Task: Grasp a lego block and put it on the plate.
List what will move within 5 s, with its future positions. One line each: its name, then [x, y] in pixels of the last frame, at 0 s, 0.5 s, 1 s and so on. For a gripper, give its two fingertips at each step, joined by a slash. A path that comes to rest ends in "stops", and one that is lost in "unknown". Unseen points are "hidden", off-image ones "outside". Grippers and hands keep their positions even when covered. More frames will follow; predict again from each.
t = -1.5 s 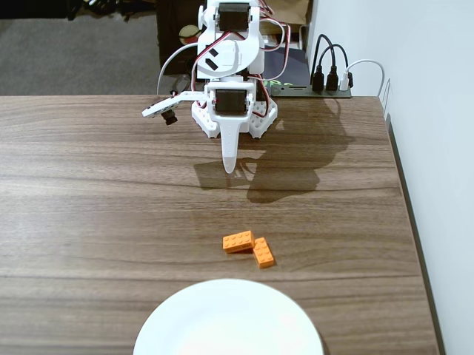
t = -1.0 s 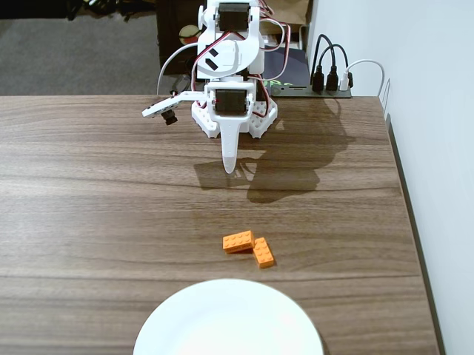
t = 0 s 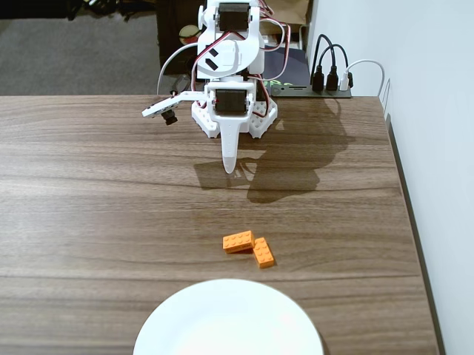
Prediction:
gripper: [229, 173]/[229, 173] [229, 173]/[229, 173] [227, 177]/[227, 178] [226, 175]/[226, 175] [227, 181]/[227, 181] [220, 190]/[220, 190] [216, 199]/[214, 202] [229, 211]/[225, 219] [230, 220]/[224, 233] [229, 228]/[223, 240] [232, 232]/[226, 245]

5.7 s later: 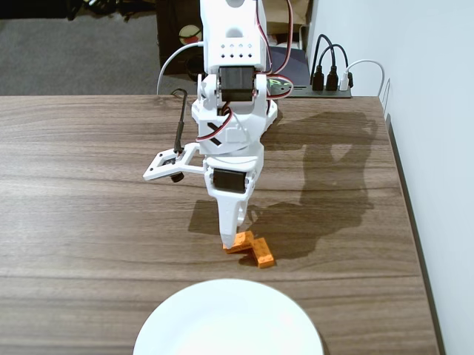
orange lego brick: [238, 242] [238, 242] [238, 242] [238, 242] [238, 241] [238, 239] [227, 247] [216, 256] [209, 269] [216, 300] [219, 311]
gripper: [238, 229]/[230, 244] [240, 232]/[232, 249] [239, 236]/[232, 253] [239, 237]/[232, 253] [239, 239]/[235, 247] [237, 239]/[234, 245] [233, 233]/[230, 239] [208, 245]/[207, 248] [203, 276]/[205, 279] [213, 308]/[215, 312] [218, 316]/[217, 322]

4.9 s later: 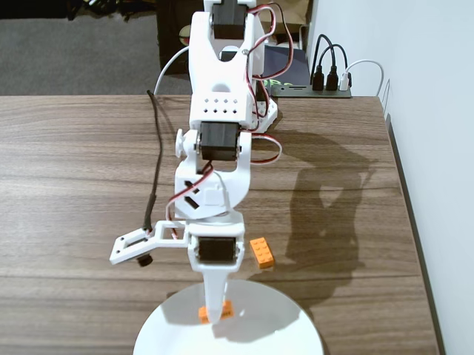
orange lego brick: [216, 312] [224, 310] [226, 318] [227, 331] stops
gripper: [215, 318]/[214, 323] [223, 314]/[222, 320] [226, 312]/[224, 324] [227, 276]/[225, 288] [239, 214]/[239, 214] [238, 187]/[238, 187] [238, 185]/[238, 185] [231, 179]/[230, 179] [230, 174]/[230, 175] stops

